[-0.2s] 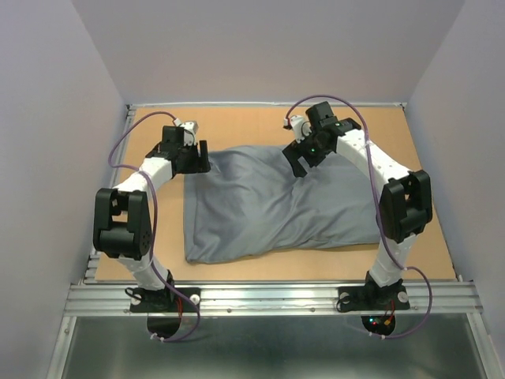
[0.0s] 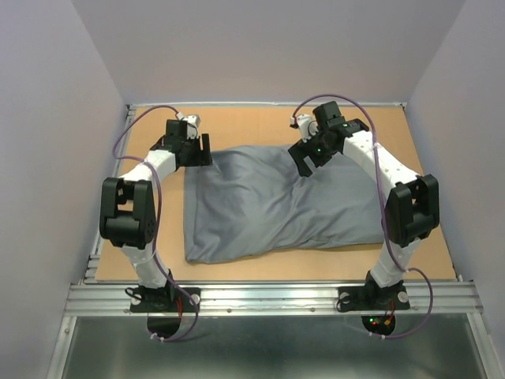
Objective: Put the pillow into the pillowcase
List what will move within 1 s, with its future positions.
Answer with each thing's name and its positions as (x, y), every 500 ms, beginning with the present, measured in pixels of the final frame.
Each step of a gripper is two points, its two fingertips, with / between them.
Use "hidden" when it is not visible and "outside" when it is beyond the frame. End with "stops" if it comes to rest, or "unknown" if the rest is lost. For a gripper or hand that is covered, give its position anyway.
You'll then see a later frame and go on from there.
robot's left gripper: (194, 162)/(211, 161) (197, 156)/(197, 156) (147, 125)/(170, 127)
robot's right gripper: (301, 174)/(318, 159) (328, 183)/(347, 171) (327, 177)/(348, 166)

